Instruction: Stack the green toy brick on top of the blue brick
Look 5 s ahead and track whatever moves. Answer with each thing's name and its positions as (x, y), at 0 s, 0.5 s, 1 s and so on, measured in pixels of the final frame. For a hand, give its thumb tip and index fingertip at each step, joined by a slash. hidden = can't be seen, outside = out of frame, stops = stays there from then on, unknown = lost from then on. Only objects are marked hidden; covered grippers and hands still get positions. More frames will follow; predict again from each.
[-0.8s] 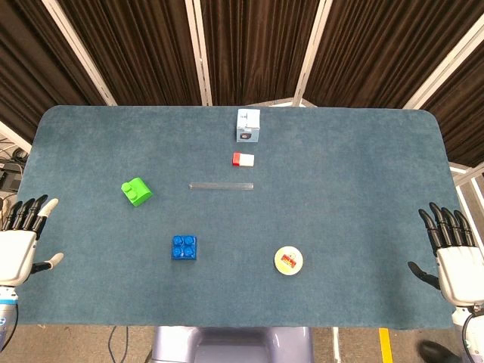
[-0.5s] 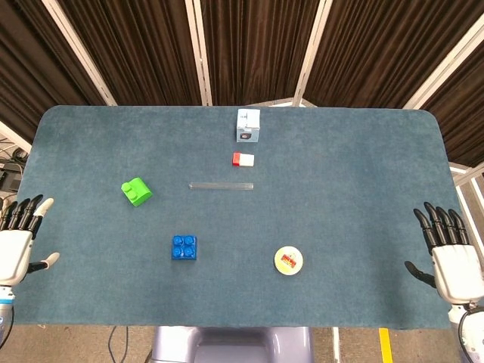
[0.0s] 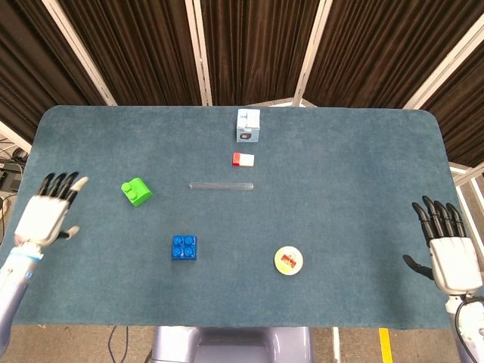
green toy brick: (136, 191) (136, 191) (137, 191) (152, 192) (169, 209) (181, 239) (181, 243) stops
left robot hand: (77, 228)/(86, 178) (112, 203)/(135, 162) (127, 204)/(150, 175) (143, 204)/(164, 179) (160, 218)/(181, 204) (172, 243)/(196, 241) (172, 247)/(196, 246) (172, 249)/(196, 248) (174, 249)/(198, 249) (175, 250)/(205, 248) (148, 238)/(185, 220)
right robot hand: (405, 256)/(414, 203) (413, 246)/(427, 193) (417, 244)/(432, 191) (422, 244)/(438, 191) (424, 244)/(442, 191) (423, 244)/(441, 191) (423, 244)/(442, 191) (423, 244)/(442, 191) (423, 244)/(441, 191) (423, 244)/(440, 191) (417, 246)/(433, 192)

